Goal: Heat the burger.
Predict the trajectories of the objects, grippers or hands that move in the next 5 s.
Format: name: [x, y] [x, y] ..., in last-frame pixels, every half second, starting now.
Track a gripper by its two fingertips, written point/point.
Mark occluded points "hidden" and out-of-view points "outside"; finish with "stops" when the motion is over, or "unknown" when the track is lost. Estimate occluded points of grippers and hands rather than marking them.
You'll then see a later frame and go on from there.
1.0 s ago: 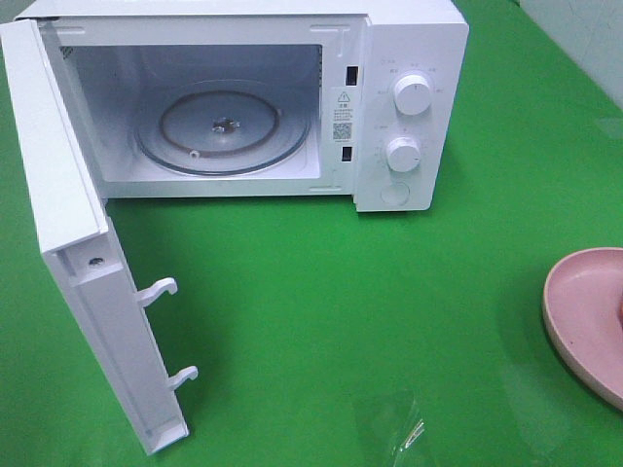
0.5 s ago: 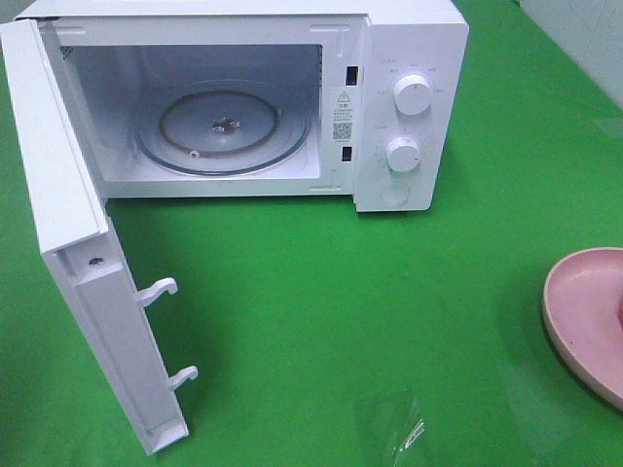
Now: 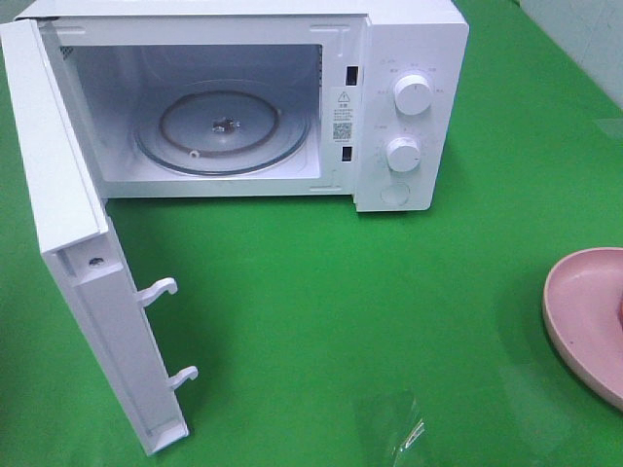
white microwave door: [86, 224] [86, 224] [86, 224] [111, 208] [176, 169] [200, 133] [201, 123] stops
black robot gripper: outside outside outside [38, 157]/[44, 205] [120, 140]/[128, 187] [186, 121]/[205, 162] [237, 98]/[264, 134] [274, 99]/[299, 135] [255, 103]/[285, 132] [271, 185]/[274, 205] [225, 275]/[216, 296]

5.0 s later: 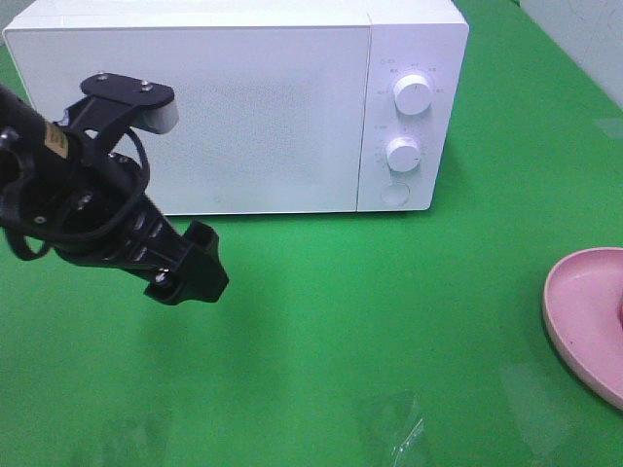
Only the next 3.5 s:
black robot gripper: [225, 275]/[216, 296] [73, 243]/[63, 265] outside outside outside outside outside outside

